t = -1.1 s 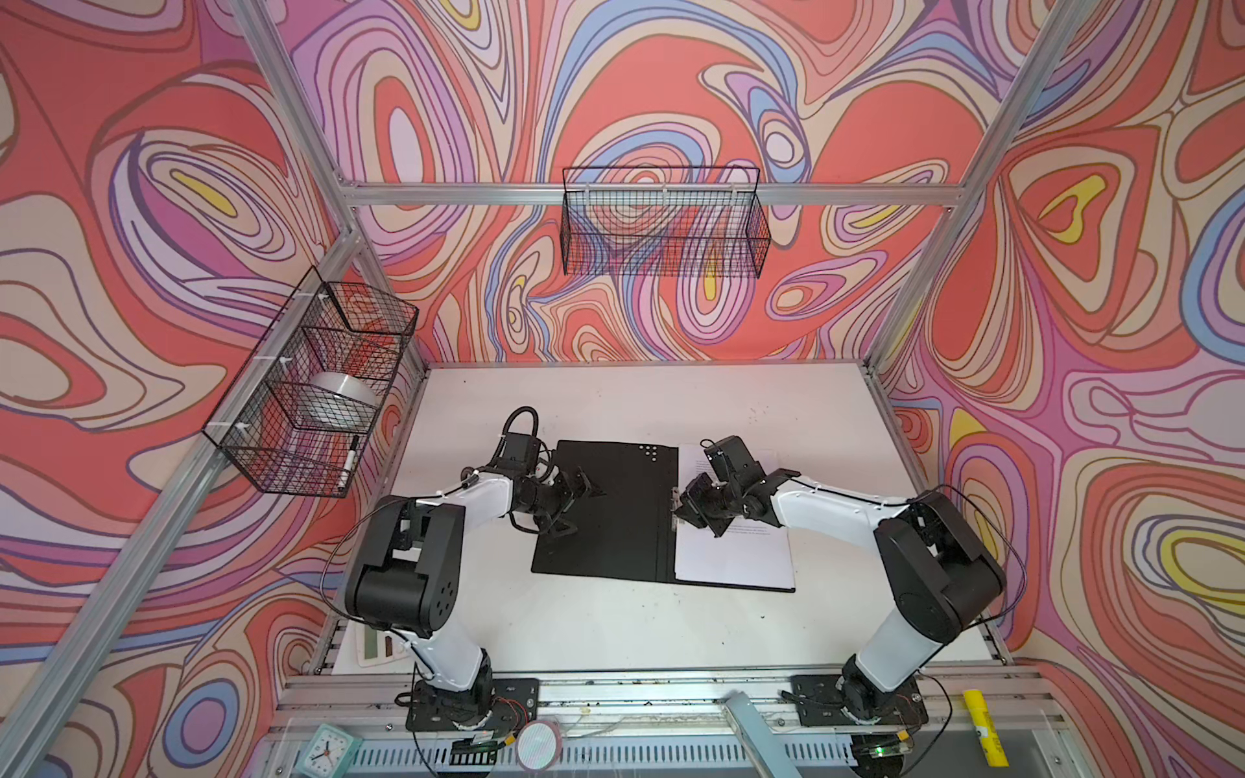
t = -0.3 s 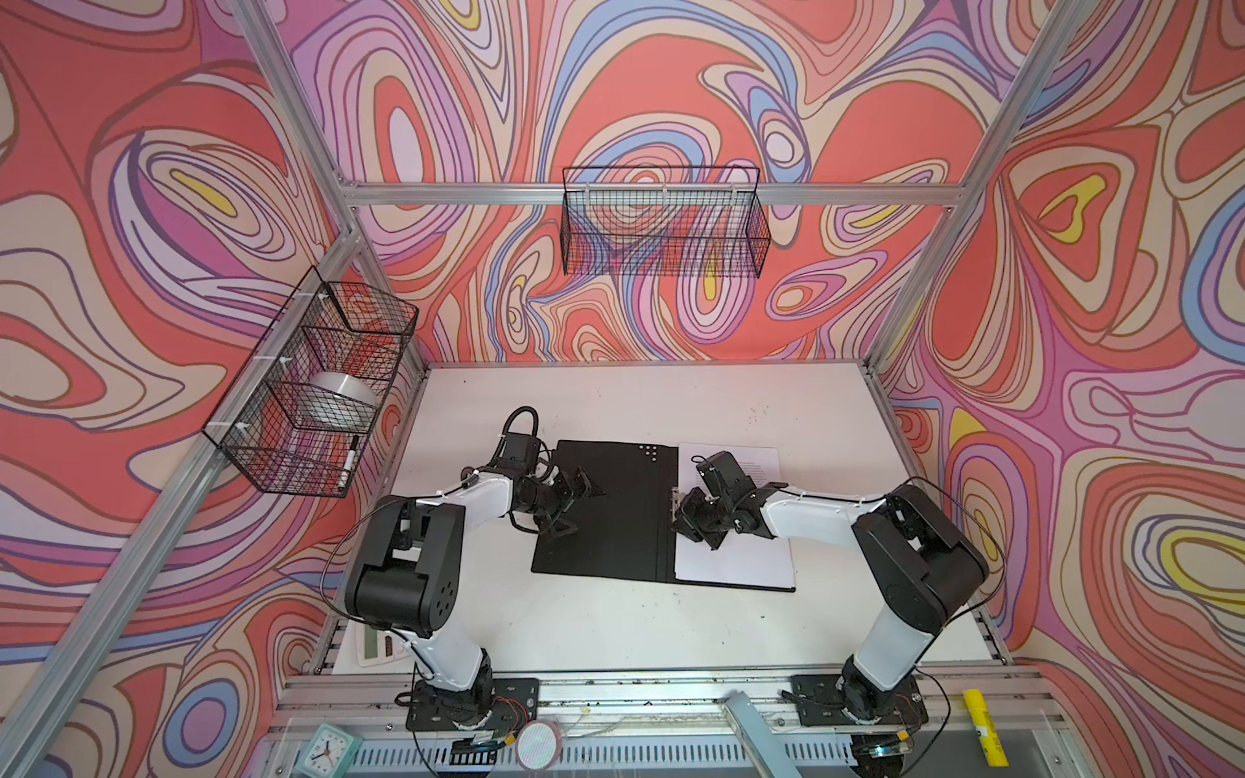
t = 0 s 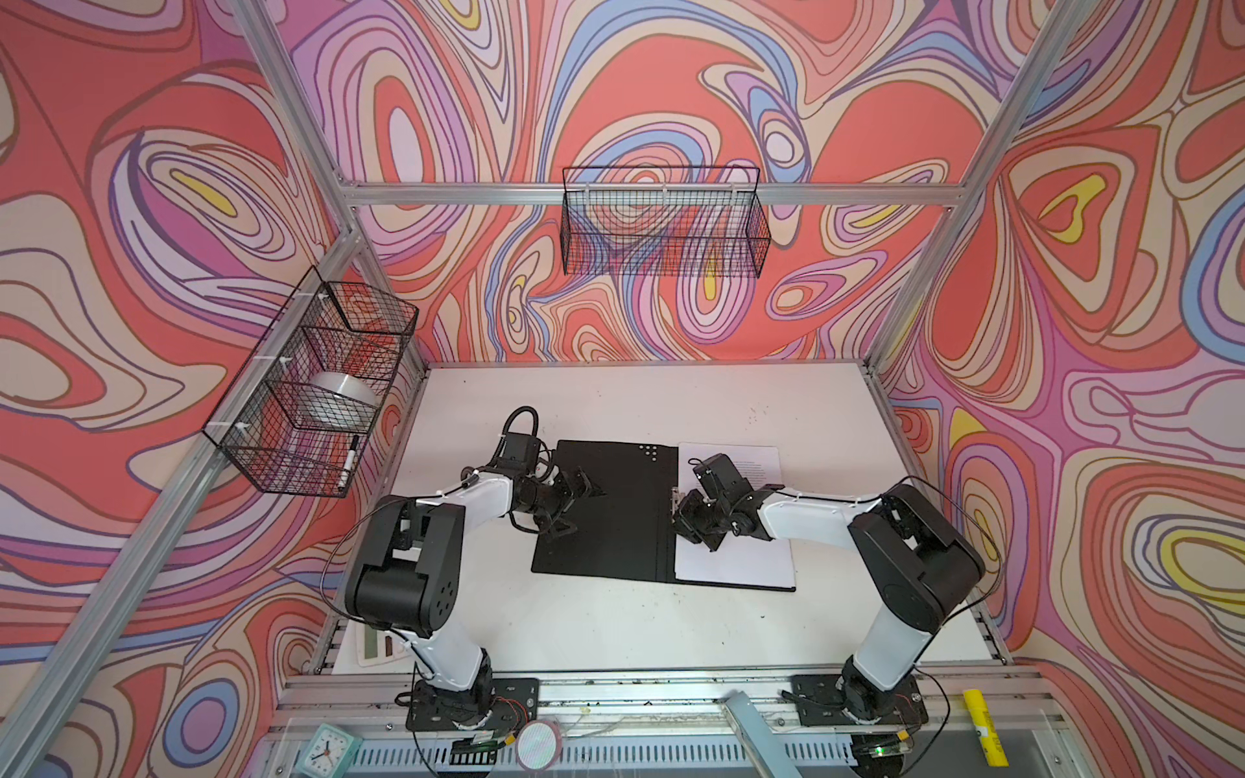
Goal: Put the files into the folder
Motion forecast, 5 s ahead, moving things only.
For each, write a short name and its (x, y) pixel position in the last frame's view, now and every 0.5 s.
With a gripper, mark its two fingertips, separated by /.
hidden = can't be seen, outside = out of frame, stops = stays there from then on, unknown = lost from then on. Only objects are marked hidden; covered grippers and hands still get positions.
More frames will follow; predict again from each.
orange folder with black interior: (667, 513) (664, 508) (661, 503) (657, 498) (657, 498) (657, 498) (657, 498) (657, 498) (657, 488) (661, 471) (671, 469)
white printed paper sheets: (733, 513) (729, 506) (724, 498) (720, 490) (720, 490) (720, 490) (719, 490) (716, 490) (714, 482) (714, 477) (691, 478)
robot's left gripper: (576, 529)/(604, 495) (576, 529)/(604, 495) (575, 527)/(602, 493) (575, 526)/(602, 492) (574, 526)/(602, 492) (563, 516)/(596, 486) (529, 503)/(567, 479) (533, 499)/(568, 478) (543, 490)/(571, 465) (559, 435)/(581, 412) (626, 421)/(653, 406)
robot's right gripper: (676, 530)/(677, 531) (674, 529)/(675, 530) (665, 517)/(666, 518) (663, 511)/(664, 511) (657, 503)/(669, 513) (683, 467)/(716, 489) (754, 463)/(783, 491) (746, 465)/(770, 493) (744, 455)/(765, 481) (745, 455)/(766, 480) (724, 455)/(743, 481)

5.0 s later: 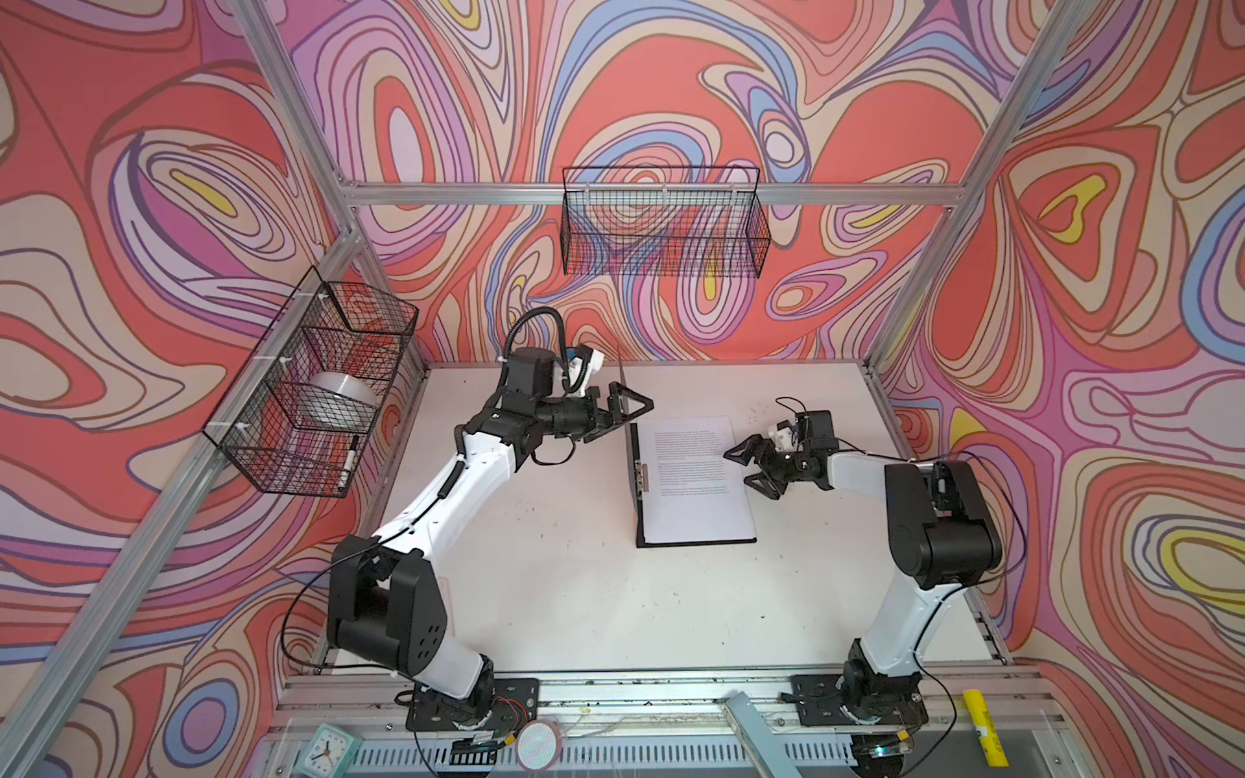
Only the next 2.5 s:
robot's left gripper: (626, 421)/(653, 406) (717, 448)/(749, 438) (599, 422)/(635, 410) (457, 489)/(504, 471) (459, 491)/(507, 479) (467, 472)/(515, 465)
robot's right gripper: (724, 455)/(743, 481) (787, 434)/(800, 467) (815, 406)/(836, 441) (831, 442)/(868, 467) (803, 447)/(846, 458) (790, 449)/(835, 456)

